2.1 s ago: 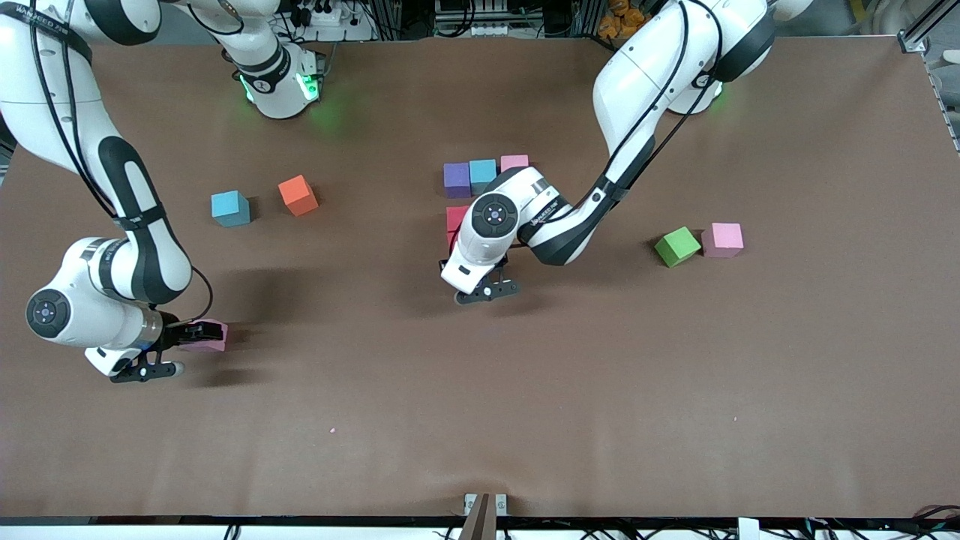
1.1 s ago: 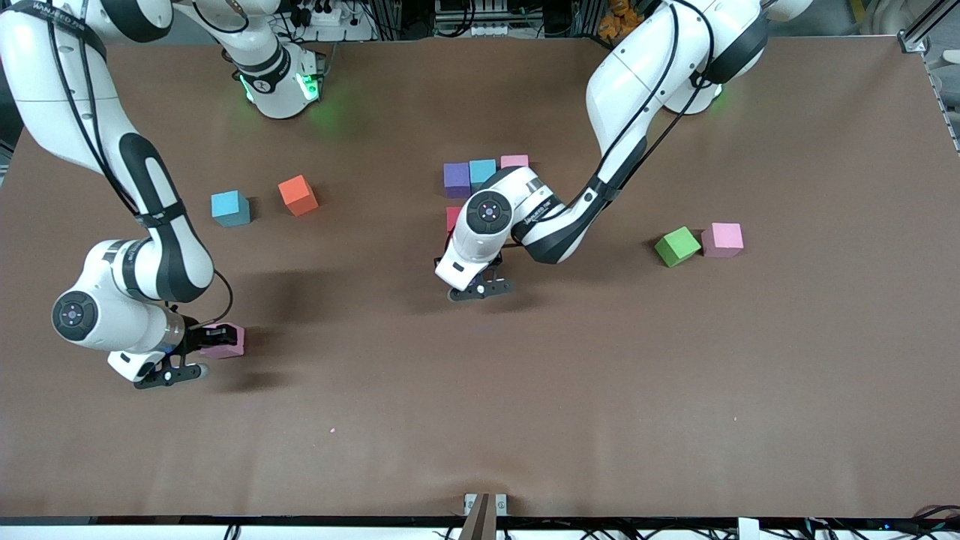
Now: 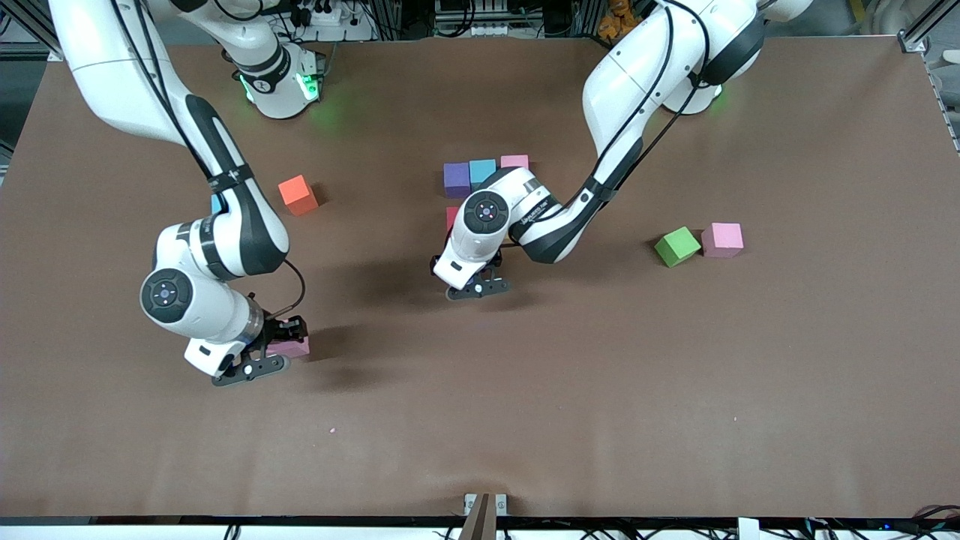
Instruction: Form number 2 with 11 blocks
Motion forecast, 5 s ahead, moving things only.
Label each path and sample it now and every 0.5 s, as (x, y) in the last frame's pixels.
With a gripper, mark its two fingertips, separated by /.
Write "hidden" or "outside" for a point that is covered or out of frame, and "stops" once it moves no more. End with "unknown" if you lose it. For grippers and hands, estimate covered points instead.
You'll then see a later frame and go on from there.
pink block: (290, 343) (295, 337) (336, 324) (407, 294) (467, 277) (489, 281) (497, 270) stops
robot's left gripper: (444, 274)/(479, 269) (442, 277)/(480, 271) (472, 276)/(514, 267) (601, 265)/(645, 259) (645, 246)/(686, 236) (667, 244)/(706, 231) (699, 242)/(739, 233) (719, 235)/(758, 230) (728, 233)/(767, 230) (721, 236)/(760, 232) (711, 237)/(749, 233)
robot's right gripper: (273, 346)/(298, 339) (270, 340)/(296, 332) (321, 332)/(346, 320) (399, 307)/(421, 291) (449, 296)/(465, 275) (485, 286)/(492, 262) (500, 276)/(502, 253) (502, 279)/(502, 256) (499, 282)/(498, 259) stops

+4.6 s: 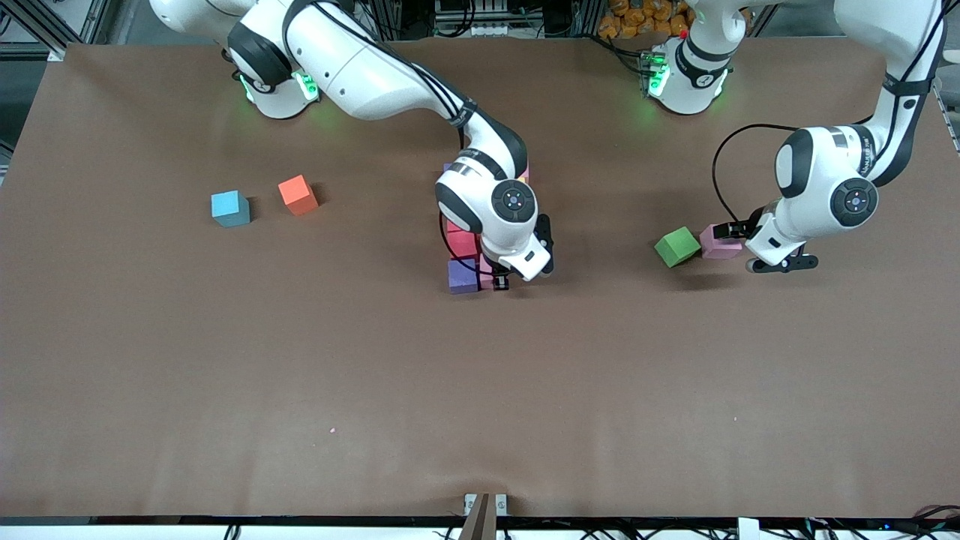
pink block: (723, 240) (723, 240) (723, 241) (724, 245) (697, 247) (641, 261) (585, 285) (534, 292) (528, 288) (528, 279) (523, 274)
robot's left gripper: (719, 236)/(758, 232) (710, 238)/(748, 234) (708, 243)/(736, 240) (720, 250)/(745, 246) (683, 255)/(707, 241) (643, 272)/(656, 248) (581, 302)/(583, 276) (531, 307)/(526, 281) (528, 303)/(523, 278) (528, 293)/(524, 269) (525, 289)/(520, 265)
robot's right gripper: (497, 283)/(496, 260) (496, 284)/(494, 261) (496, 286)/(494, 259) (498, 290)/(495, 253) (500, 286)/(497, 249) (488, 297)/(488, 258) (376, 370)/(394, 328) (248, 389)/(282, 352) (194, 372)/(237, 342) (213, 315)/(254, 291) (225, 263)/(267, 245)

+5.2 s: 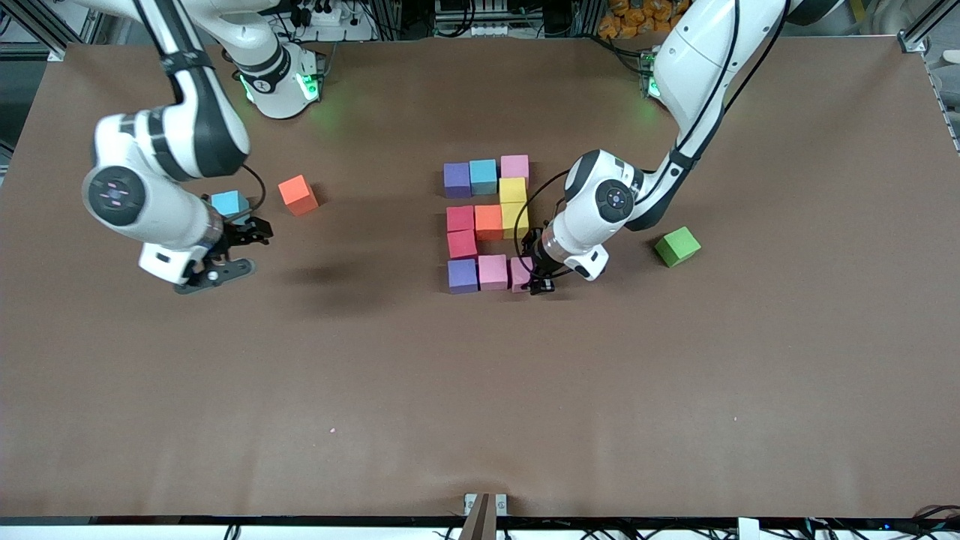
robot's left gripper: (525, 288)/(520, 264) (521, 285)/(517, 261) (519, 283)/(515, 260) (521, 289)/(515, 256) (520, 290)/(513, 254) (517, 284)/(514, 246) (543, 297)/(550, 258) (590, 292)/(614, 256) (657, 256)/(701, 234) (752, 229)/(807, 219) (782, 199)/(841, 192)
robot's right gripper: (220, 255)/(264, 241) (150, 241)/(201, 231) (75, 207)/(138, 197) (49, 210)/(118, 196) (67, 230)/(131, 214) (64, 228)/(127, 220) (72, 219)/(133, 214) (69, 214)/(132, 209) stops

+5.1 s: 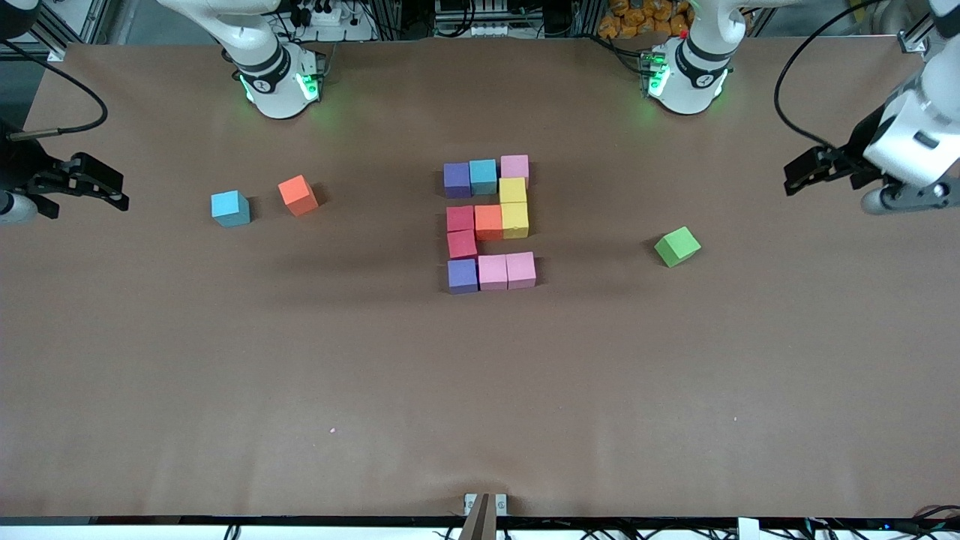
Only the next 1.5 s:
robot's left gripper: (788, 192)/(848, 185) (801, 178)/(865, 172) (815, 173)/(880, 168) (826, 179)/(891, 173)

